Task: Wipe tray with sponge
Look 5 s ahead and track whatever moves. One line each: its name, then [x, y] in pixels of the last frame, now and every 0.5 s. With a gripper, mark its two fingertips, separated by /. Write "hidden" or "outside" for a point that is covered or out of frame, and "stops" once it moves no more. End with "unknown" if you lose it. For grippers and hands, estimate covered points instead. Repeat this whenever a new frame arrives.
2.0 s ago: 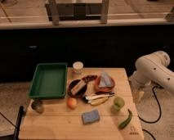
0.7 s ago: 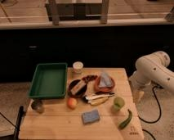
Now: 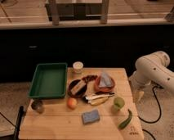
robot's right gripper: [136, 102]/[131, 82] [136, 102]/[131, 82] [136, 102]/[131, 82] [136, 102]/[131, 82] [134, 104]/[129, 84] [131, 107]/[125, 86] [126, 109]/[120, 89] [120, 111]/[113, 90] [116, 113]/[109, 93] [112, 117]/[106, 96] [108, 121]/[103, 100]

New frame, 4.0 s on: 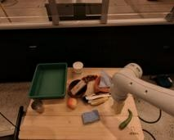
robot's right gripper: [116, 113]/[109, 93] [112, 117]/[106, 96] [108, 121]/[103, 100] [105, 123]/[101, 103] [102, 125]/[99, 105] [100, 126]/[97, 106] [98, 127]/[96, 107] [97, 127]/[95, 107] [97, 127]/[94, 107] stops

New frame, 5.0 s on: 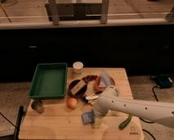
blue sponge: [91, 117] [90, 116] [90, 115] [89, 114] [88, 114] [88, 113] [87, 112] [86, 111] [86, 111] [85, 110] [85, 109]
robot's right gripper: [96, 127]/[94, 108] [96, 127]/[94, 108] [96, 125]/[94, 110] [95, 119]/[95, 114] [94, 113]/[94, 112] [91, 108]/[91, 106] [90, 110]/[89, 101] [90, 115]/[88, 96] [88, 109]/[87, 97] [85, 101]/[84, 96] [87, 109]/[86, 94]

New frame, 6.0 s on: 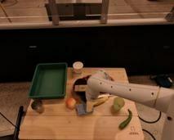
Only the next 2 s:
tan rectangular bar: [83, 88] [87, 87] stops
robot's right gripper: [88, 111]/[87, 94] [88, 112]/[87, 95] [88, 111]/[86, 93] [87, 111]/[85, 93] [87, 118]/[83, 99]

